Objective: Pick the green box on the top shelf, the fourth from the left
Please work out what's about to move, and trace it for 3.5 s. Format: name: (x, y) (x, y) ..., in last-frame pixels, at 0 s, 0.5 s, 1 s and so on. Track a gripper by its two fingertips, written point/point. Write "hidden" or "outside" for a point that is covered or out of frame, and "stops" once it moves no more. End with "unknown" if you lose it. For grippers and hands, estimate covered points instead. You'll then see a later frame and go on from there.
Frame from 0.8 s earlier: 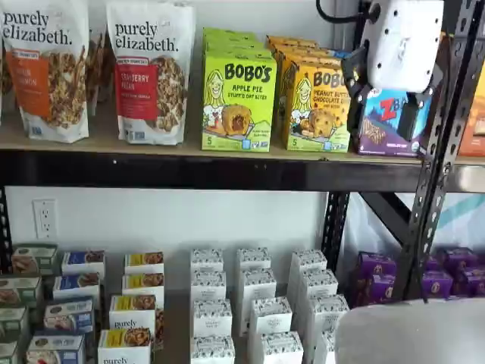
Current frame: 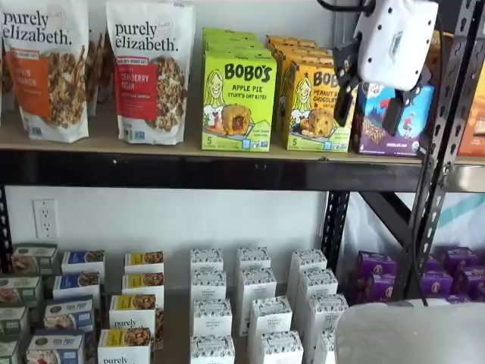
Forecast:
white gripper with black fingers: (339, 125)/(389, 134) (323, 111)/(371, 120) (306, 98)/(354, 106) (294, 86)/(340, 95) (284, 72)/(329, 82) (269, 67)/(315, 77) (254, 61)/(301, 72) (242, 57)/(289, 67)

